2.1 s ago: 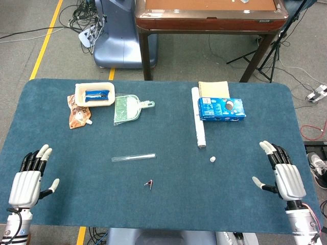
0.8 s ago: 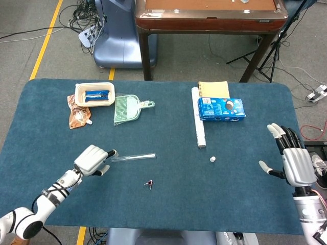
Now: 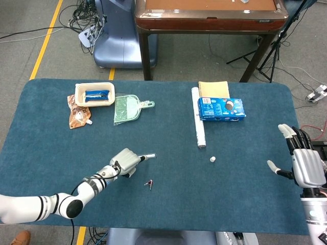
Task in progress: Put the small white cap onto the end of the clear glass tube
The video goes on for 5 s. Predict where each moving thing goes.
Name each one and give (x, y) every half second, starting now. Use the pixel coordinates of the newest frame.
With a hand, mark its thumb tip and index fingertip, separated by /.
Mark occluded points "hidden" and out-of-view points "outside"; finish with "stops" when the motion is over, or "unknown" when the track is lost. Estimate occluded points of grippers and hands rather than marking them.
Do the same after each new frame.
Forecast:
clear glass tube: (133, 158) (132, 157) (120, 150) (109, 148) (108, 146) (111, 147) (123, 148) (137, 145) (145, 139) (144, 139) (141, 141)
left hand: (134, 170)/(146, 159) (134, 169)/(146, 157) (121, 158)/(130, 144) (95, 153)/(104, 136) (87, 163)/(95, 148) (96, 169)/(104, 155) (112, 170)/(121, 158) (126, 161)/(136, 149) (131, 145)/(140, 131) (136, 141)/(145, 127) (129, 143)/(136, 130)
right hand: (269, 162)/(279, 126) (273, 163)/(285, 128) (272, 164)/(284, 128) (271, 164)/(283, 129) (269, 165)/(280, 129) (269, 166)/(280, 130) (271, 166)/(283, 131) (273, 167)/(285, 132) stops

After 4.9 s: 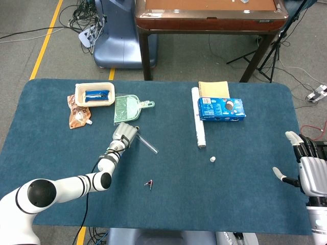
clear glass tube: (142, 139) (136, 147) (133, 155) stops
left hand: (131, 141)/(138, 128) (123, 147)/(128, 138) (116, 153)/(120, 144) (117, 155)/(123, 140) (110, 160)/(116, 145) (101, 164)/(106, 149) (98, 168)/(103, 152) (97, 171)/(103, 156) (97, 174)/(102, 157) (97, 175)/(102, 159) (96, 176)/(101, 160)
right hand: (274, 168)/(287, 133) (273, 167)/(285, 133) (271, 167)/(284, 132) (271, 167)/(283, 133) (259, 171)/(261, 138) (244, 168)/(236, 152) (232, 167)/(223, 158) (227, 165)/(219, 157) (216, 162)/(207, 155) (224, 164)/(215, 156) (220, 166)/(212, 159)

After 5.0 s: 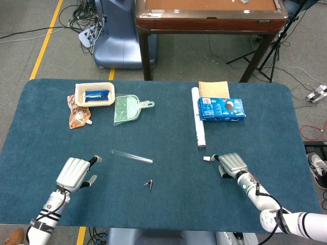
small white cap: (207, 159) (201, 157) (203, 157) (203, 157) (203, 157) (203, 157) (203, 157) (207, 149) (215, 144) (220, 146) (221, 147)
left hand: (96, 176)/(101, 160) (95, 177)/(100, 160) (94, 172)/(99, 156) (99, 170)/(105, 154) (98, 173)/(104, 157) (97, 174)/(103, 158) (97, 174)/(102, 157) (108, 166)/(114, 150) (122, 161)/(129, 147) (128, 161)/(133, 150) (129, 160)/(132, 151)
right hand: (220, 166)/(212, 159) (214, 163)/(205, 156) (217, 155)/(208, 148) (211, 161)/(208, 152) (206, 162)/(203, 153) (204, 161)/(201, 154) (203, 160)/(201, 153) (208, 152)/(205, 146) (216, 147)/(214, 141) (222, 149)/(220, 142) (222, 150)/(220, 144)

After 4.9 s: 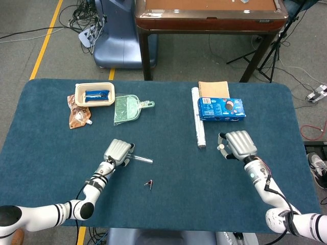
clear glass tube: (132, 157) (131, 158) (131, 155) (132, 152) (136, 150) (139, 149) (140, 150) (141, 149) (141, 148) (141, 148) (138, 151)
small white cap: (221, 147) (222, 149) (214, 146) (199, 143) (180, 143) (169, 144) (166, 144) (164, 144) (163, 144) (165, 145) (162, 150)
left hand: (128, 160)/(132, 151) (130, 161)/(133, 153) (131, 159)/(132, 151) (133, 156)/(134, 149) (139, 154)/(139, 146) (142, 153)/(142, 146) (144, 154)/(143, 146) (145, 154)/(145, 146) (145, 152)/(145, 145) (144, 152)/(143, 145) (139, 155)/(139, 147)
right hand: (222, 150)/(220, 143) (223, 152)/(221, 145) (216, 149)/(213, 142) (202, 147)/(199, 139) (182, 147)/(179, 139) (172, 148)/(168, 140) (169, 148)/(165, 141) (167, 148)/(163, 140) (165, 148)/(161, 140) (165, 152)/(164, 144) (174, 153)/(169, 138)

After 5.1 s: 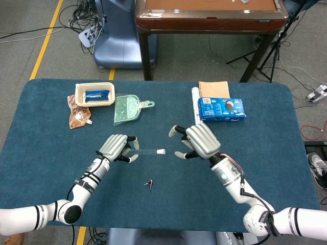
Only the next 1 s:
clear glass tube: (137, 152) (139, 158) (138, 160)
small white cap: (161, 152) (161, 160) (160, 161)
left hand: (137, 156)/(137, 148) (138, 161)/(138, 154) (138, 163)/(138, 156)
right hand: (176, 153)/(170, 136) (196, 154)/(192, 136) (200, 153)/(197, 136)

